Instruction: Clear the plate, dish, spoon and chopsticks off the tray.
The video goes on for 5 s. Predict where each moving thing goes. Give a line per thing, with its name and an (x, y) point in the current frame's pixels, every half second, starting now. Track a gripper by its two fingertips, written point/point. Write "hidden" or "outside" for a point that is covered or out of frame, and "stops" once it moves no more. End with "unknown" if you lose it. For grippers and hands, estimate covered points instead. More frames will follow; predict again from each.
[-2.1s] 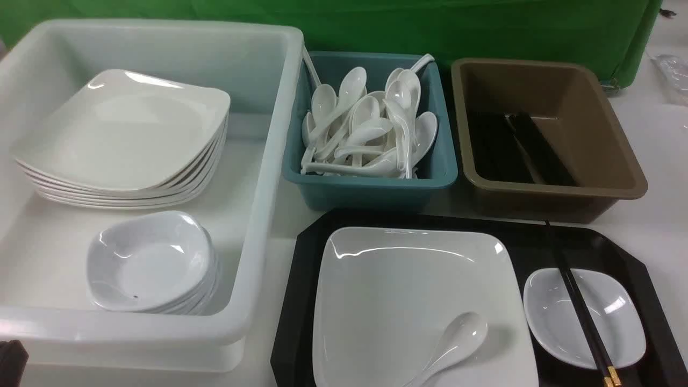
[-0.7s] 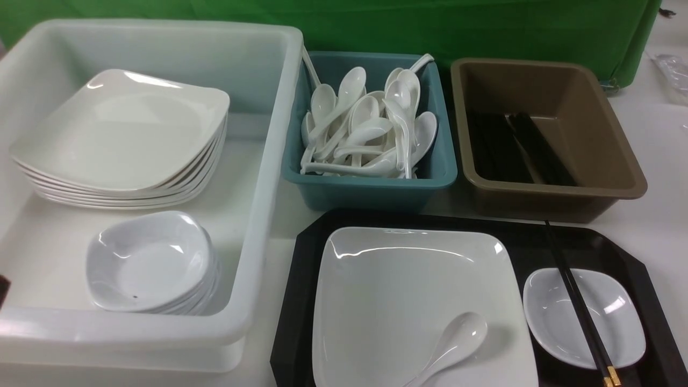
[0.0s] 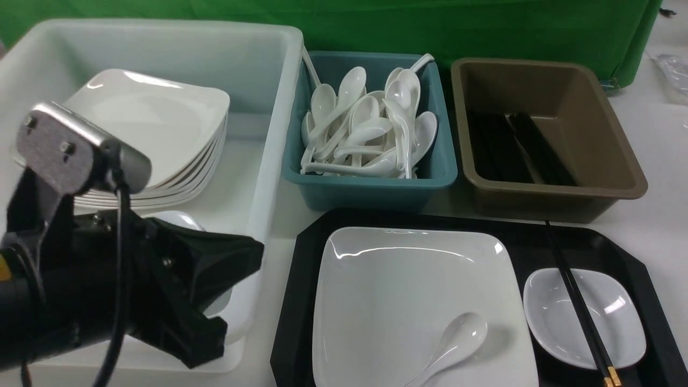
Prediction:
black chopsticks with gold ends: (582, 306) (582, 306) (582, 306) (580, 293) (570, 225) (560, 158) (530, 150) (523, 148) stops
small white dish: (584, 318) (584, 318) (584, 318) (584, 318) (584, 318) (584, 318) (584, 318) (584, 318) (585, 319) (595, 311) (504, 296)
robot's left gripper: (251, 254)/(252, 255) (263, 266)/(264, 268) (263, 278)/(264, 279) (251, 276)/(252, 278) (250, 281)/(252, 283) (235, 207)/(237, 209) (235, 211)/(237, 212) (241, 234)/(243, 236) (242, 239)/(244, 240) (244, 246)/(245, 248) (245, 253)/(247, 255)
robot's right gripper: outside outside (629, 321)/(652, 318) (570, 322)/(605, 316) (583, 338)/(592, 335) (545, 181)/(554, 178) (512, 104)/(543, 102) (586, 198)/(607, 186) (559, 366)/(583, 326) (552, 358)/(563, 335) (569, 254)/(573, 250)

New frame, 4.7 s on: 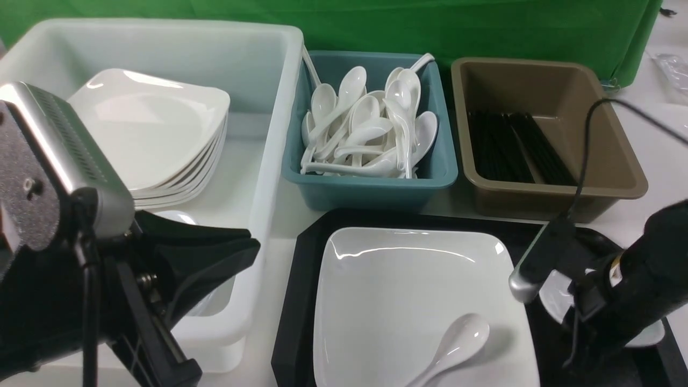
small white dish: (601, 305) (439, 290) (278, 274) (148, 261) stops
white soup spoon: (448, 353) (448, 353) (448, 353) (448, 353) (448, 353) (448, 353) (448, 353) (440, 353) (424, 355) (434, 152) (404, 116)
robot's left gripper: (244, 246)/(246, 248) (222, 236)/(224, 238) outside outside outside (186, 338)/(187, 340) (364, 367)/(365, 368) (397, 367)/outside (392, 375)/(397, 382) (438, 188)/(443, 193) (358, 81)/(373, 88)
robot's right gripper: (566, 344)/(573, 330) (475, 200)/(478, 193) (140, 259)/(141, 251) (131, 298)/(130, 269) (259, 214)/(262, 182) (530, 228)/(538, 217) outside outside stops

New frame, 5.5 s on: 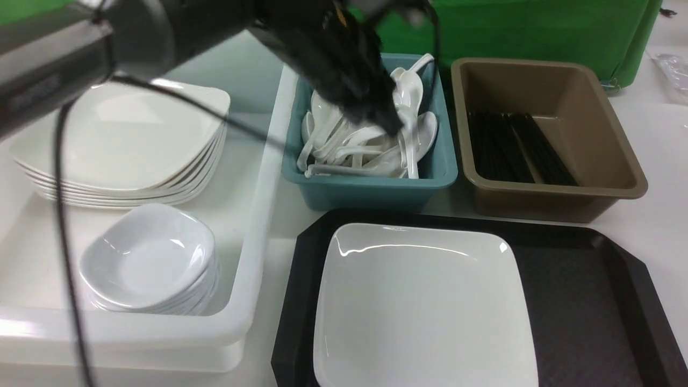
white square plate: (425, 313) (425, 313) (425, 313) (423, 300) (424, 291) (428, 304) (439, 306) (460, 213) (281, 126) (125, 118) (121, 128)
robot's left gripper: (377, 111)/(385, 120) (334, 368)/outside (333, 344)/outside (339, 339)/(319, 373) (341, 345)/(333, 361) (376, 376)/(374, 380) (384, 356)/(383, 360) (401, 256)/(401, 261) (215, 103)/(217, 107) (132, 135)/(133, 137) (130, 159)/(131, 160)

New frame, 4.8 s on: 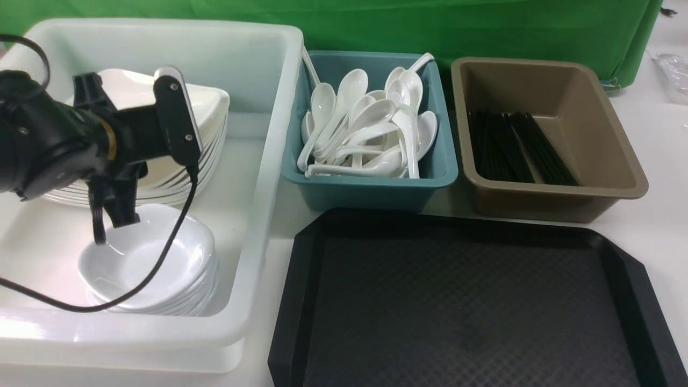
robot's left gripper: (134, 153)/(134, 156) (136, 161)/(138, 168) (140, 148)/(166, 179) (175, 163)/(176, 163) (123, 227)/(124, 228) (145, 299)/(146, 299) (150, 331)/(151, 332) (150, 332)/(152, 333) (147, 325)/(149, 327) (7, 332)/(9, 333) (18, 354)/(20, 354)

